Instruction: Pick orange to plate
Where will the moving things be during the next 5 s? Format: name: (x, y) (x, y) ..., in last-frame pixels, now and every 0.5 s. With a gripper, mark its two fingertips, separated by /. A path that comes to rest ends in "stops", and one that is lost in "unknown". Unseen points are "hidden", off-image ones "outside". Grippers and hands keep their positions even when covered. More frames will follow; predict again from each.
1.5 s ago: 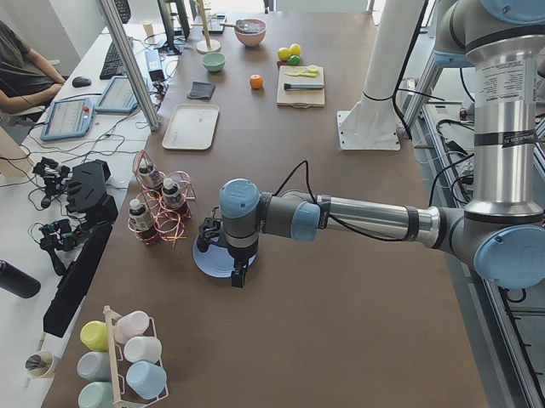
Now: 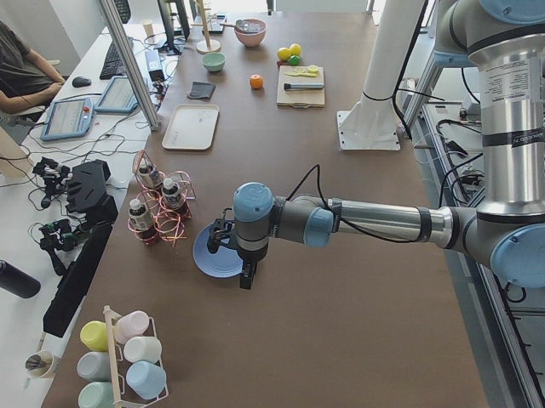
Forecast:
blue plate: (223, 248) (223, 248) (223, 248) (223, 248) (223, 248) (223, 248) (223, 248) (223, 248) (223, 248) (223, 248) (225, 236)
left gripper: (245, 289)/(247, 279) (250, 289)/(252, 279) (255, 289)/(257, 279) (259, 290)/(261, 280) (253, 291)/(254, 281) (234, 293)/(237, 283) (217, 294)/(220, 284) (216, 292)/(219, 282) (214, 290)/(218, 279) (213, 288)/(216, 278) (214, 274)/(216, 265)

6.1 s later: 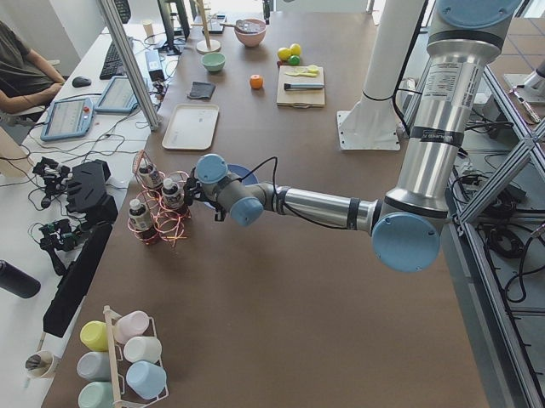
blue plate: (231, 187) (249, 148) (259, 138) (268, 131) (276, 126) stops
orange: (256, 82) (256, 82) (256, 82) (256, 82) (256, 82) (254, 82) (254, 86) (260, 100) (270, 115) (276, 124) (275, 125)
left gripper: (219, 221)/(221, 214) (242, 174)/(243, 168) (255, 162)/(256, 156) (267, 153)/(268, 148) (277, 146)/(278, 141) (276, 147)/(277, 141) (269, 153)/(270, 147) (253, 167)/(254, 161) (240, 177)/(242, 170) (232, 184)/(234, 177) (231, 184)/(233, 177)
right gripper: (267, 24)/(267, 20) (262, 40)/(261, 36) (260, 55)/(259, 51) (258, 70)/(258, 66) (256, 83)/(256, 77) (255, 84)/(254, 78) (254, 89)/(254, 83) (260, 103)/(260, 97) (270, 117)/(270, 111) (276, 127)/(276, 120) (274, 127)/(275, 120)

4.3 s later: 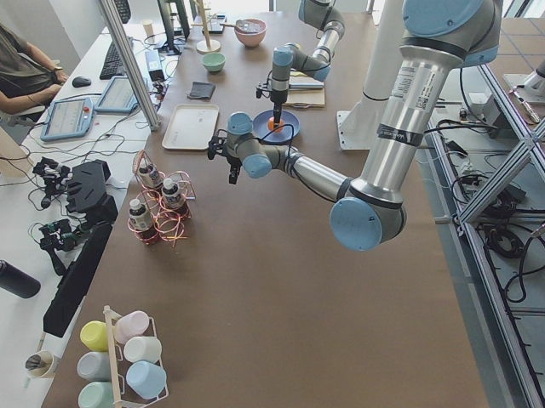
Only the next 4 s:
left gripper: (232, 184)/(234, 177) (232, 184)/(233, 177) (230, 189)/(232, 182) (222, 227)/(224, 219) (215, 266)/(217, 257) (207, 294)/(209, 285) (202, 304)/(204, 294) (203, 306)/(206, 296) (219, 306)/(221, 295)
right gripper: (277, 127)/(277, 120) (275, 127)/(275, 120) (273, 123)/(273, 116) (265, 88)/(265, 82) (257, 52)/(257, 48) (255, 27)/(254, 24) (259, 20)/(259, 17) stops

